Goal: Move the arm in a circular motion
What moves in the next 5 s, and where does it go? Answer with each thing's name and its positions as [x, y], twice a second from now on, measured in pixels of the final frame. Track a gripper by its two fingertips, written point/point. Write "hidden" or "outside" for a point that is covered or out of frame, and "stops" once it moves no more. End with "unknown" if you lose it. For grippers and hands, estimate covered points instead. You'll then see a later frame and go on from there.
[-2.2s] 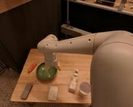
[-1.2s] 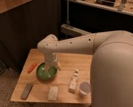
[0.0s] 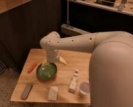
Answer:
robot's right gripper: [44, 66]/[63, 64] [49, 63]/[67, 61] [54, 59]/[72, 57] [57, 56]/[74, 55] [60, 56]/[77, 55] [66, 56]/[84, 56] [70, 59]/[88, 59] [73, 62]/[91, 62] [73, 67]/[92, 66] [70, 70]/[89, 67] [63, 70]/[82, 65]

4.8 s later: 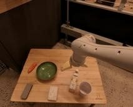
robot's right gripper: [64, 69]/[83, 65] [58, 69]/[77, 64] [57, 70]/[76, 64] [56, 69]/[75, 63] [56, 69]/[75, 63] [55, 68]/[74, 62] [56, 68]/[73, 62] [58, 54]/[66, 52] [60, 44]/[64, 43] [65, 39]/[76, 39] [77, 46]/[90, 49]

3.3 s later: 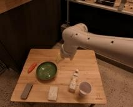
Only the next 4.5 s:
robot's right gripper: [57, 62]/[69, 58] [60, 46]/[64, 46] [61, 39]/[70, 38] [73, 43]/[85, 44] [85, 51]/[98, 54] [93, 60]/[106, 63] [86, 61]/[100, 63] [79, 64]/[94, 64] [68, 64]/[84, 62] [60, 63]/[76, 60]

